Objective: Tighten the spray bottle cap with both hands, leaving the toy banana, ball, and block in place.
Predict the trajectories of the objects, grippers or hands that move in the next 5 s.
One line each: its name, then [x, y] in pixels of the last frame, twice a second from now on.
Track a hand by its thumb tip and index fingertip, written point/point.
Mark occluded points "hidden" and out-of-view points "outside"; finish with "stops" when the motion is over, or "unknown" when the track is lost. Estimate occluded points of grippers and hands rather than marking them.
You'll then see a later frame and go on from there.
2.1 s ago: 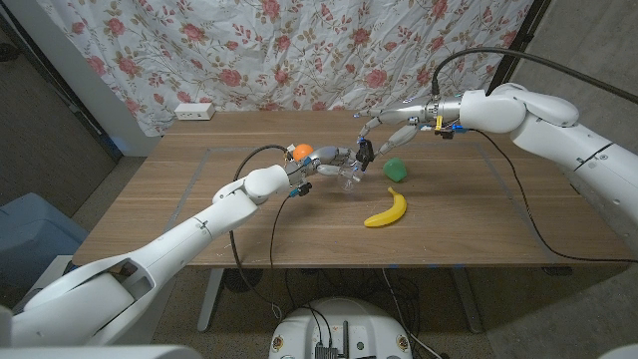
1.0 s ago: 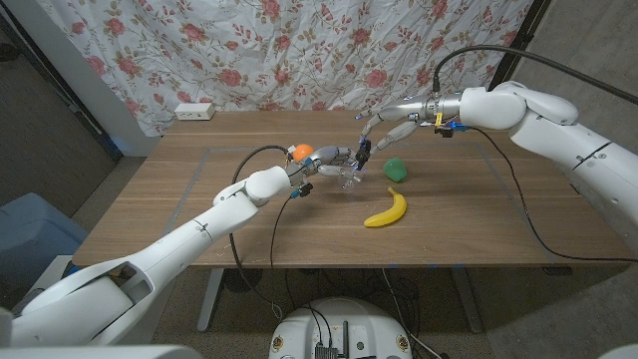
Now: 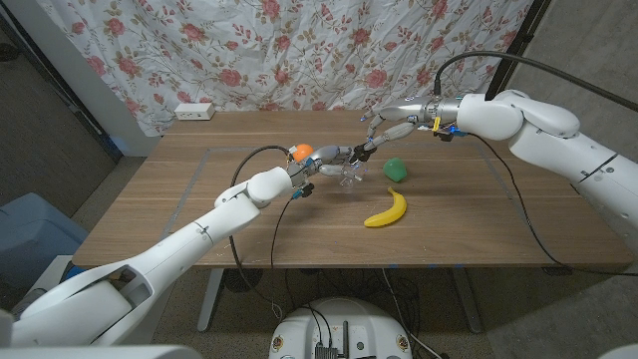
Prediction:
right robot hand: [362, 150]/[369, 143] [362, 148]/[374, 141] [363, 144]/[377, 138] [361, 141]/[376, 137] [364, 138]/[376, 133] [369, 137]/[374, 130] [370, 142]/[372, 128] [367, 146]/[370, 130] [363, 148]/[367, 133] [358, 152]/[364, 137] [354, 153]/[363, 140]

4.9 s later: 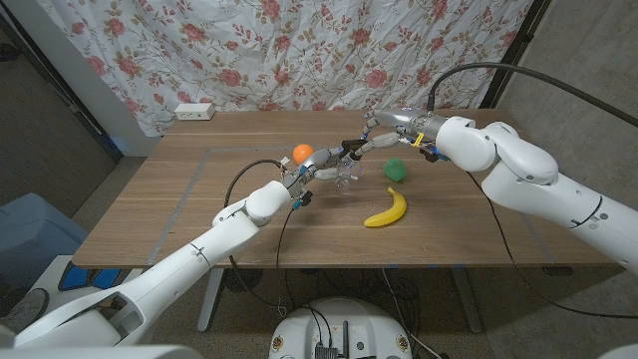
right robot hand: [354, 154]/[363, 140] [352, 153]/[365, 140] [351, 152]/[367, 139] [350, 150]/[369, 137] [349, 148]/[368, 135] [346, 146]/[367, 134] [345, 145]/[367, 134] [346, 145]/[368, 135] [348, 144]/[370, 137] [349, 142]/[371, 142] [352, 140]/[372, 145]

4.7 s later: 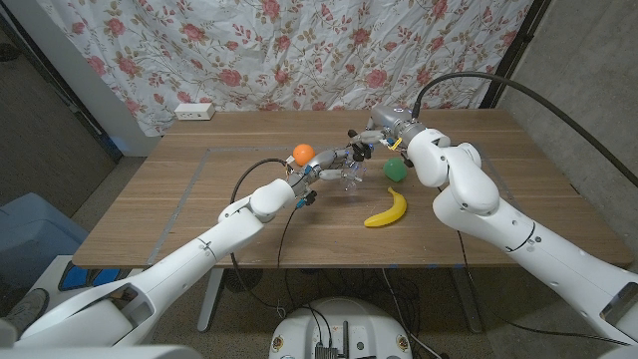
right robot hand: [350, 142]/[371, 145] [353, 140]/[372, 145] [353, 136]/[373, 144] [352, 130]/[374, 138] [354, 127]/[374, 126] [360, 129]/[371, 120] [369, 134]/[366, 117] [374, 136]/[365, 116] [377, 140]/[361, 117] [377, 142]/[357, 119] [375, 146]/[354, 123]

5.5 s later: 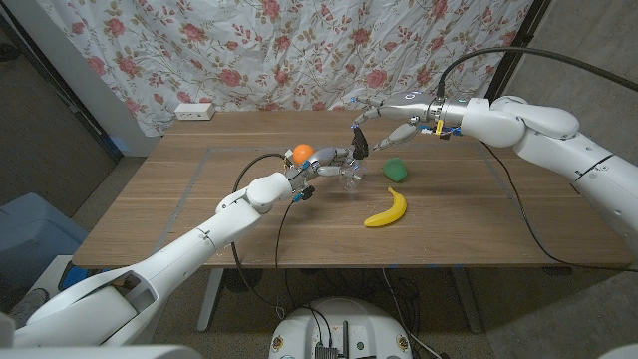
right robot hand: [373, 149]/[352, 127] [371, 151]/[351, 129] [370, 152]/[351, 132] [370, 154]/[352, 134] [370, 154]/[355, 135] [369, 153]/[360, 137] [366, 152]/[363, 138] [363, 150]/[366, 137] [360, 147]/[369, 137] stops

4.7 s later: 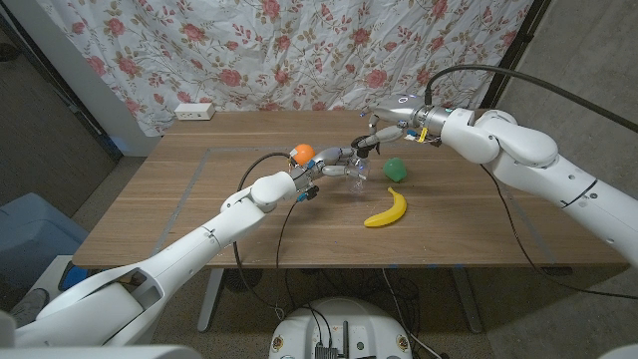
clear spray bottle: [359, 176] [359, 175] [359, 175] [359, 175] [359, 175] [359, 175] [359, 176] [357, 175] [351, 173] [345, 173] [340, 173]
black spray cap: [365, 146] [366, 145] [366, 145] [367, 145] [368, 145] [367, 145] [367, 146] [365, 145] [357, 144] [348, 144] [340, 144]
left robot hand: [359, 174]/[364, 162] [360, 174]/[365, 161] [360, 173]/[365, 161] [360, 173]/[365, 161] [360, 174]/[365, 161] [360, 174]/[365, 161] [360, 174]/[365, 162] [358, 173]/[362, 161] [352, 173]/[355, 160] [346, 173]/[348, 160] [341, 174]/[342, 160]
right robot hand: [358, 146]/[372, 137] [357, 144]/[374, 137] [356, 142]/[375, 137] [355, 141]/[376, 137] [355, 141]/[377, 137] [353, 139]/[377, 133] [351, 134]/[376, 127] [350, 130]/[375, 120] [352, 123]/[377, 114] [357, 115]/[379, 109] [363, 110]/[380, 103]

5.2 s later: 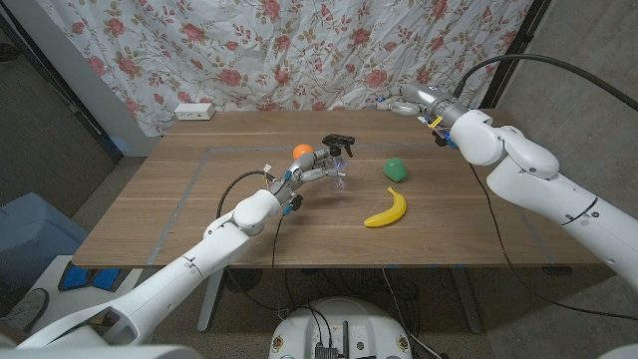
clear spray bottle: [338, 174] [335, 175] [332, 177] [328, 180] [326, 182] [326, 184] [326, 185] [323, 185] stops
black spray cap: [338, 144] [334, 145] [331, 148] [327, 151] [325, 153] [325, 155] [325, 158] stops
left robot hand: [340, 174]/[340, 161] [338, 176]/[336, 162] [335, 177]/[331, 165] [332, 180]/[327, 168] [330, 181]/[325, 170] [330, 184]/[325, 172] [332, 187]/[325, 175] [331, 187]/[321, 178] [330, 186]/[318, 177] stops
right robot hand: [365, 108]/[380, 101] [372, 103]/[378, 101] [383, 104]/[381, 99] [396, 108]/[388, 97] [402, 114]/[393, 99] [404, 120]/[397, 102] [406, 123]/[400, 105] [407, 125]/[401, 107] [407, 127]/[400, 109] stops

